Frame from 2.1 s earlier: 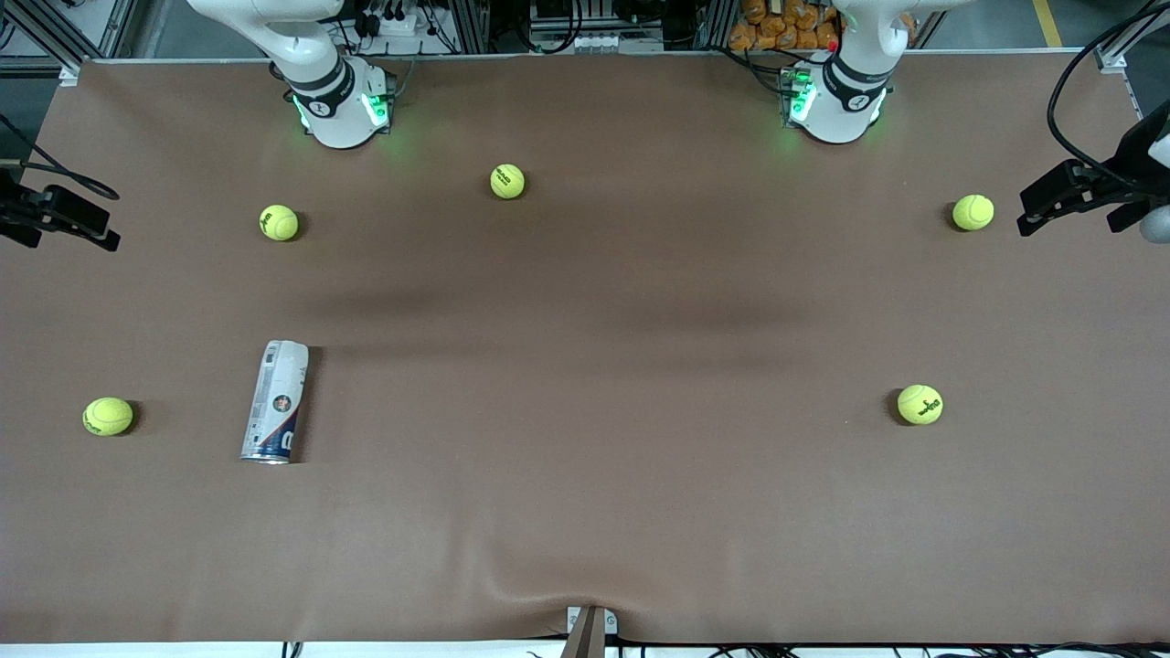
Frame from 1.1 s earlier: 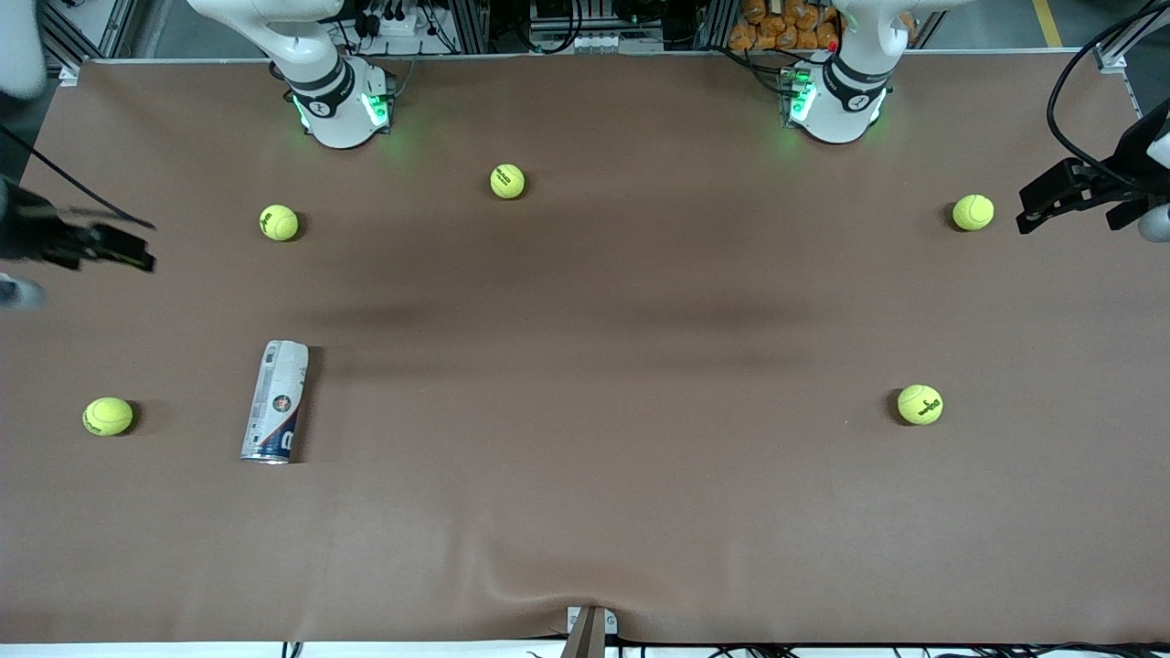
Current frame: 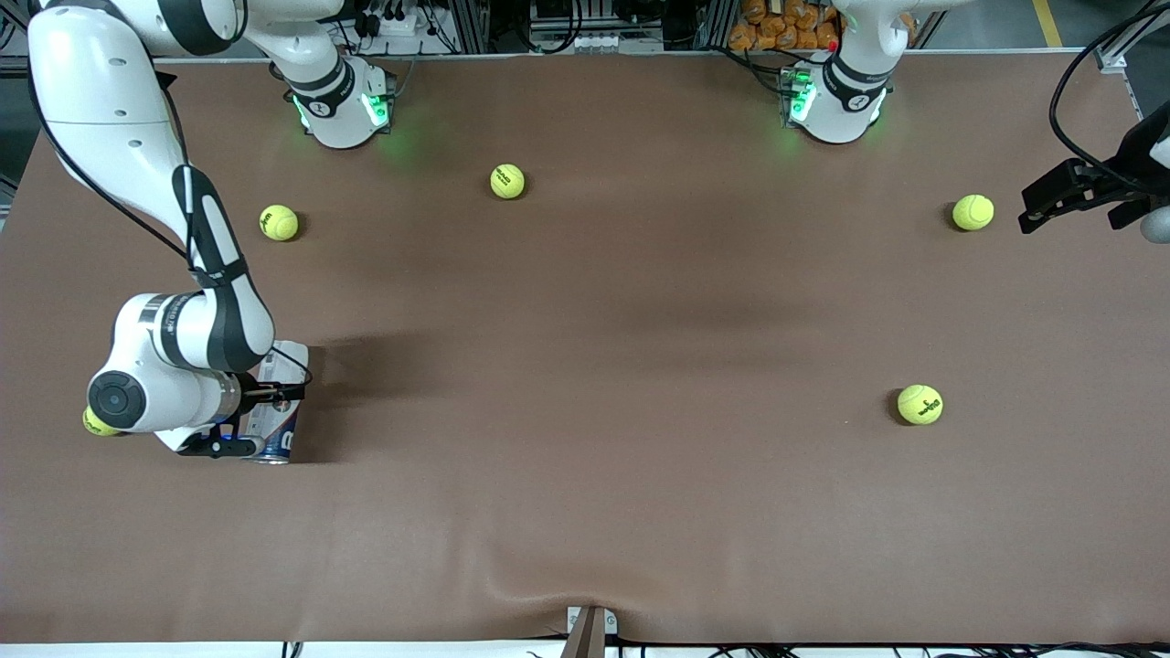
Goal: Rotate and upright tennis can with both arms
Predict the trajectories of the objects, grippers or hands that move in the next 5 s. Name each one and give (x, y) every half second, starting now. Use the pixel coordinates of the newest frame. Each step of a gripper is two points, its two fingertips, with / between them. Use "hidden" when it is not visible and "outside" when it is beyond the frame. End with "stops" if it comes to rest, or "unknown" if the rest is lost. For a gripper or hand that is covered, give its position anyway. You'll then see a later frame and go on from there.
white and blue tennis can: (276, 402) (282, 408) (330, 434) (446, 397) (538, 368) stops
robot's left gripper: (1025, 227)/(1108, 223) (1029, 230)/(1111, 224) (1017, 240)/(1097, 235) (1016, 242)/(1094, 237) (987, 255)/(1059, 252) (968, 263)/(1036, 261) (881, 316)/(931, 316) (744, 361)/(781, 358) (639, 368)/(668, 356) (612, 376)/(627, 367) (602, 377)/(613, 371)
robot's right gripper: (250, 391)/(297, 391) (264, 403)/(296, 398) (308, 438)/(337, 416) (464, 420)/(478, 387) (533, 382)/(538, 351) (535, 392)/(538, 347) (492, 398)/(503, 348) (314, 441)/(352, 389) (181, 401)/(247, 363) (73, 321)/(148, 302) (56, 255)/(129, 253)

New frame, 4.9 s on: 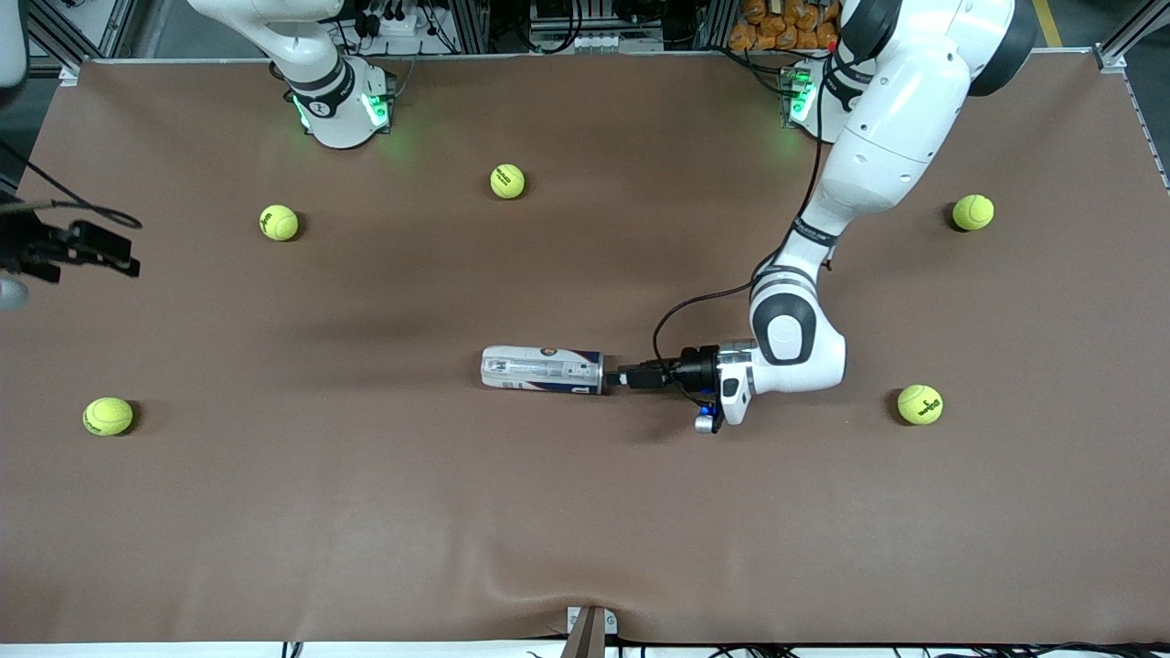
white and blue tennis can: (543, 369) (543, 369) (548, 368) (573, 362) (598, 356) (604, 343) (609, 330) (613, 324) stops
robot's left gripper: (606, 379)/(616, 372) (595, 377)/(603, 371) (583, 374)/(586, 372) (603, 378)/(604, 378) (626, 359)/(628, 359) (630, 348)/(633, 349) (602, 314)/(605, 315) (584, 304)/(594, 306) (567, 298)/(619, 310) (735, 310)/(810, 308) (932, 311)/(1013, 300)
robot's right gripper: (61, 274)/(134, 268) (41, 241)/(117, 241) (18, 240)/(94, 243) stops

